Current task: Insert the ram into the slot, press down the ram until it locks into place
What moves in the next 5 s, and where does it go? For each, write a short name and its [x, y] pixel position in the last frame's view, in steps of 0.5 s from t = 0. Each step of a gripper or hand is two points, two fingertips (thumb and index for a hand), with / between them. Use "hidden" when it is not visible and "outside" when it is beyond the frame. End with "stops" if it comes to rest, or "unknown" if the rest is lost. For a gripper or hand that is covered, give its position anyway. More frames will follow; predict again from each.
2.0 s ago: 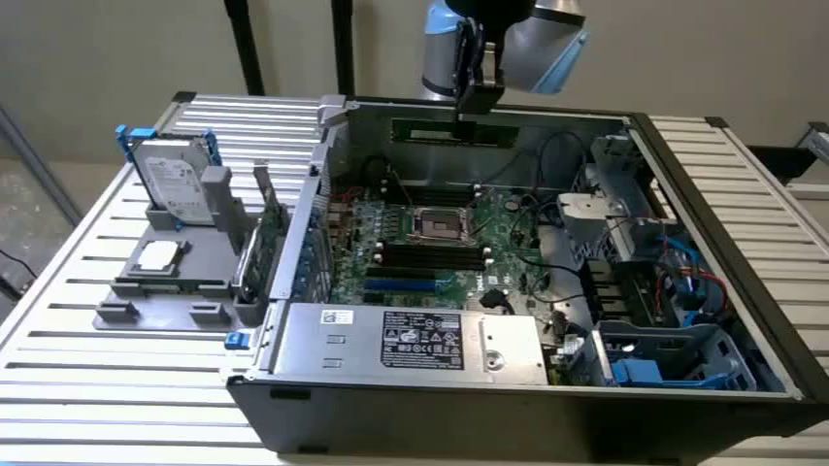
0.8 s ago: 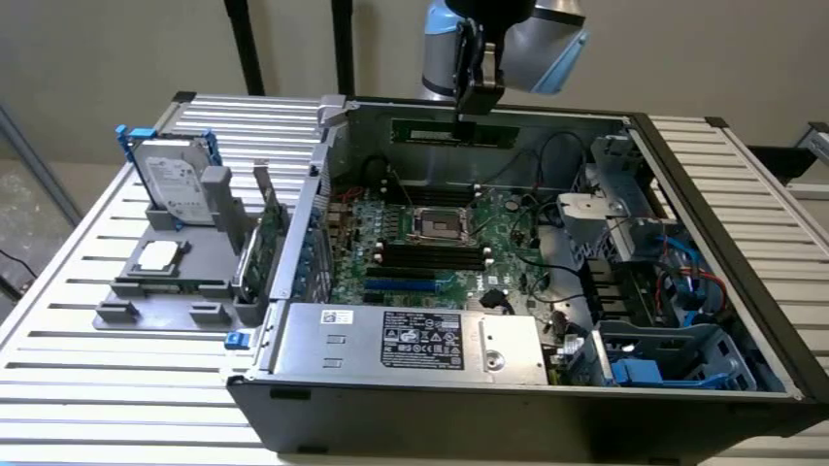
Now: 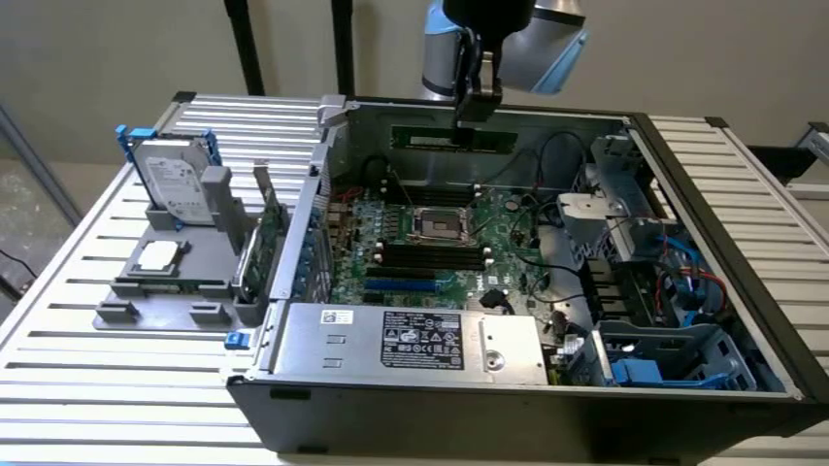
green RAM stick: [453, 138] [451, 147] [448, 155] [446, 162] [444, 169] [442, 176] [441, 182] [439, 189] [437, 194] [437, 201] [437, 206]
gripper: [461, 136]/[461, 138] [458, 144]/[458, 146] [456, 152]/[456, 154] [454, 159]/[454, 161] [452, 167]/[452, 169] [450, 174]/[450, 176] [448, 181]/[448, 183] [446, 187]/[446, 189] [444, 193]/[444, 195] [442, 199]/[443, 201] [442, 205]/[442, 207]

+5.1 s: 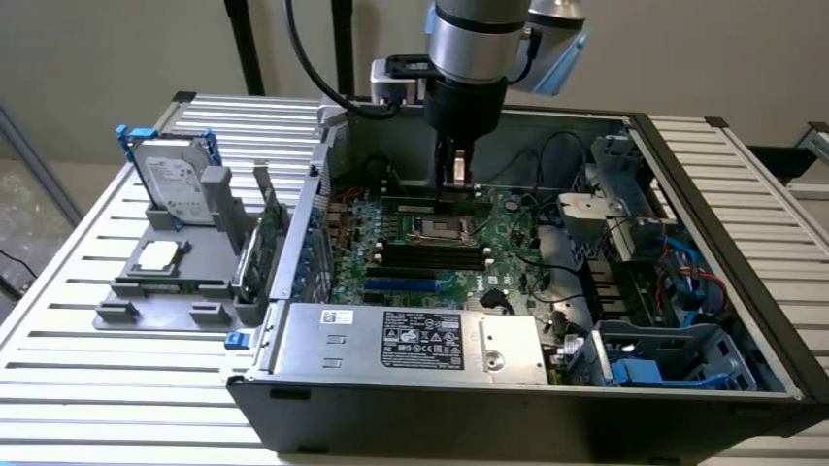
green RAM stick: [437, 207] [438, 214] [439, 221] [439, 230] [438, 238] [437, 243] [435, 247] stops
gripper: [442, 206]/[442, 208] [444, 211]/[444, 214] [445, 218]/[445, 220] [444, 227]/[445, 229] [444, 235]/[444, 237] [442, 241]/[442, 243] [440, 245]/[440, 247] stops

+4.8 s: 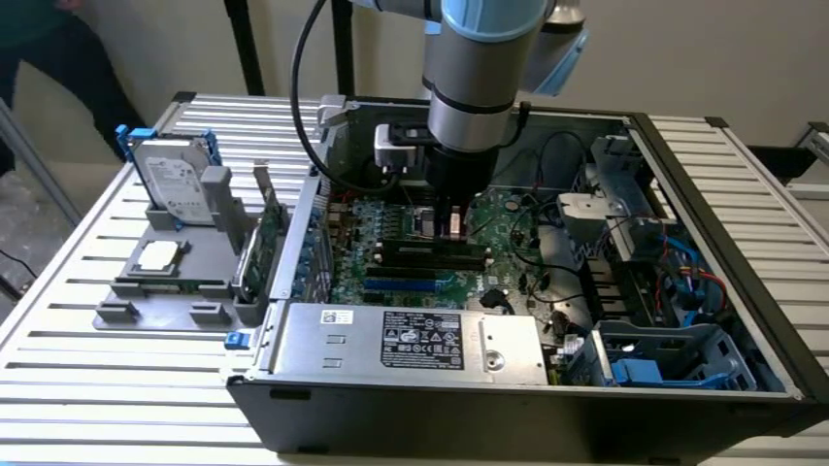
human hand: [58, 4]/[69, 8] [96, 10]/[106, 15] [120, 25]/[130, 31] [118, 43]/[128, 50] [82, 64]/[93, 72] [75, 83]/[86, 90] [76, 100]/[86, 107] [76, 118]/[86, 124] [76, 135]/[87, 142] outside outside

